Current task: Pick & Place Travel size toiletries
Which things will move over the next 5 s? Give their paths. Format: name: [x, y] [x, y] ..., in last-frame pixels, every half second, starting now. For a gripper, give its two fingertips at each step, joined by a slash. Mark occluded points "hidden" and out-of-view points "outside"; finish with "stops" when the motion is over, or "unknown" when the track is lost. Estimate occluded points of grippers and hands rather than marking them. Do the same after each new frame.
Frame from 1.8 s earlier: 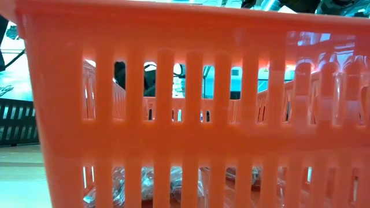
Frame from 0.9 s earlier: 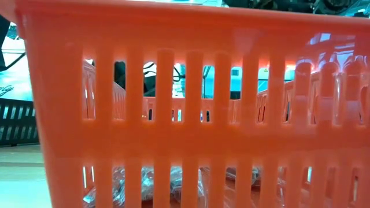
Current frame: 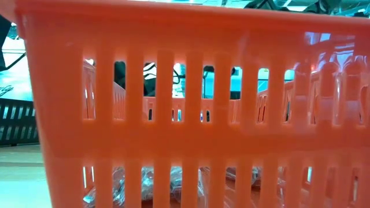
left gripper: [162, 112]/[149, 117] [163, 114]/[150, 118] [163, 114]/[150, 118] [163, 114]/[150, 118] [162, 112]/[150, 116] [159, 104]/[146, 109] [150, 92]/[137, 95] [141, 80]/[128, 80] [135, 66]/[122, 66] [133, 60]/[120, 61] [133, 58]/[120, 60]
right gripper: [199, 75]/[225, 78] [194, 101]/[217, 104] [188, 116]/[208, 118] [181, 116]/[203, 118] [176, 116]/[199, 118] [180, 110]/[203, 113] [196, 81]/[218, 84] [213, 52]/[234, 55] [286, 46]/[304, 49] [323, 80]/[342, 83] [324, 96]/[344, 99]

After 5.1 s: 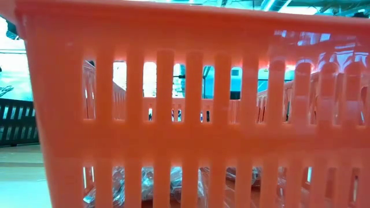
right gripper: [324, 98]/[344, 101] [319, 105]/[342, 108] [314, 115]/[336, 118] [309, 126]/[329, 129] [302, 130]/[321, 133] [301, 130]/[318, 133] [305, 132]/[320, 135] stops

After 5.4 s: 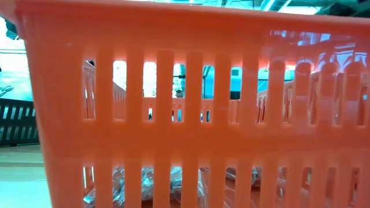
red slotted plastic basket: [199, 110] [199, 110] [199, 110] [199, 110] [198, 109] [190, 107] stops
left gripper: [133, 58]/[120, 59] [171, 52]/[154, 53] [212, 60]/[193, 58] [240, 86]/[225, 83] [243, 106]/[232, 105] [252, 102]/[239, 102] [253, 97]/[240, 97] [257, 94]/[243, 94] [262, 92]/[248, 91] [268, 90]/[253, 88] [269, 91]/[254, 90]

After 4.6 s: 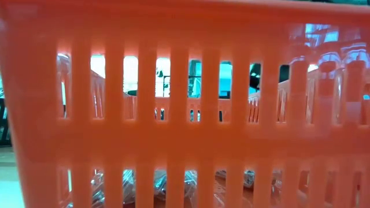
red slotted plastic basket: [188, 106] [188, 106] [188, 106] [188, 106] [188, 106] [188, 106] [188, 106] [188, 106] [188, 106] [192, 107] [207, 112]
left gripper: [269, 90]/[254, 88] [269, 92]/[254, 90] [267, 92]/[252, 91] [264, 98]/[250, 97] [263, 101]/[250, 99] [260, 99]/[246, 97] [257, 97]/[242, 95] [248, 95]/[234, 93] [232, 95]/[220, 93] [220, 95]/[208, 92] [219, 93]/[206, 90]
right gripper: [306, 133]/[321, 136] [306, 133]/[321, 136] [306, 133]/[321, 136] [306, 133]/[321, 136] [306, 133]/[321, 136] [306, 133]/[321, 136] [306, 133]/[321, 136] [307, 127]/[322, 129] [308, 111]/[326, 114] [308, 93]/[329, 96] [302, 69]/[325, 71]

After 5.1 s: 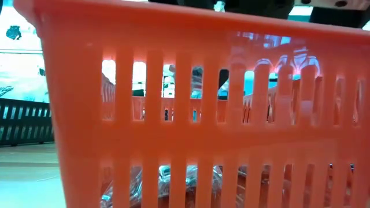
red slotted plastic basket: [210, 113] [209, 113] [221, 116] [234, 118] stops
left gripper: [219, 92]/[205, 90] [223, 91]/[196, 84] outside outside outside outside outside outside outside outside [103, 37]/[92, 38]
right gripper: [301, 64]/[324, 66] outside outside outside [256, 20]/[269, 27] [274, 36]/[289, 39] [301, 46]/[315, 49] [301, 55]/[315, 58] stops

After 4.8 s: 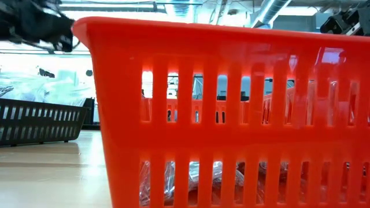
left gripper: [101, 28]/[90, 29] [107, 51]/[95, 52] stops

